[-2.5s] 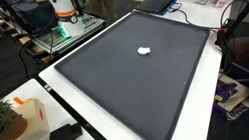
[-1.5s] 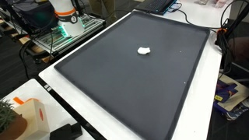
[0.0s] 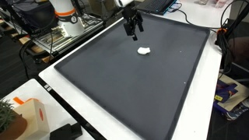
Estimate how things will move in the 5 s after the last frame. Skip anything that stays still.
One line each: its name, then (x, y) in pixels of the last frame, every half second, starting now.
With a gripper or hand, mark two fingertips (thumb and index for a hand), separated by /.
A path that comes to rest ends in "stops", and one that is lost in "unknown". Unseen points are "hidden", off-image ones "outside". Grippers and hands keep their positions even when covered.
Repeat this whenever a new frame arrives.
gripper: (137, 40)/(142, 31) (143, 38)/(147, 29) (141, 40)/(145, 30) (141, 41)/(145, 31) (141, 43)/(145, 33) (143, 41)/(147, 32) (144, 38)/(148, 30) (144, 37)/(149, 28) (146, 35)/(151, 27) (147, 36)/(152, 27) (150, 33)/(155, 25)

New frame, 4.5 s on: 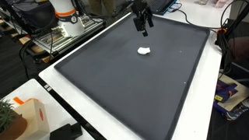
gripper: (147, 35)/(152, 27) (150, 34)/(155, 26) (153, 30)/(157, 22) (153, 31)/(158, 23) (152, 28)/(157, 20) (155, 29)/(160, 22) (159, 32)/(164, 25) (158, 33)/(163, 26) (160, 36)/(163, 30) (159, 41)/(161, 35) (155, 43)/(158, 37)

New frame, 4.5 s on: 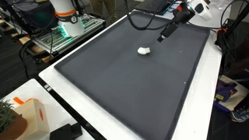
gripper: (159, 41)/(161, 35) (155, 43)/(157, 37) (153, 45)/(155, 38) (168, 35)/(171, 26) (183, 30)/(188, 19) (183, 30)/(188, 18) (173, 32)/(179, 22) (152, 26)/(161, 17) (143, 24)/(154, 16) (143, 24)/(154, 16) (132, 18)/(142, 8)

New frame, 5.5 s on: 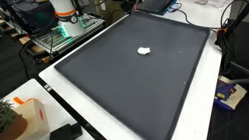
teal spatula: hidden (131, 17) (133, 15) hidden hidden (133, 17) hidden (135, 21) (136, 22) hidden hidden
human hand: (131, 9)/(133, 10) (134, 15)/(136, 18) (137, 13)/(140, 16) (139, 14)/(142, 16) (138, 14)/(141, 18) (138, 15)/(140, 18) (138, 15)/(140, 18) (140, 17)/(142, 21) (142, 19)/(144, 22) (143, 19)/(146, 21) (144, 19)/(147, 22)
gripper: (129, 14)/(139, 3) (130, 14)/(141, 3) (130, 15)/(142, 4) (132, 17)/(143, 7) (132, 15)/(144, 2) (132, 21)/(145, 8) (133, 21)/(145, 9) (133, 21)/(146, 8) (133, 23)/(145, 12) (133, 26)/(146, 13) (136, 27)/(145, 18)

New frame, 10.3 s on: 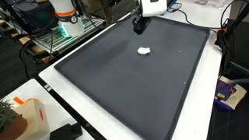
teal spatula: (138, 28) (135, 28) (132, 23) (132, 20) (135, 20) (145, 22) (144, 29) (143, 37) (141, 42) (141, 40) (140, 37)
gripper: (139, 29)/(146, 21) (135, 24)/(141, 15) (128, 9)/(132, 3) (126, 4)/outside outside (150, 4)/(147, 1) (147, 16)/(145, 11) (145, 29)/(144, 24) (147, 34)/(146, 29) (147, 39)/(147, 32) (147, 40)/(148, 33)

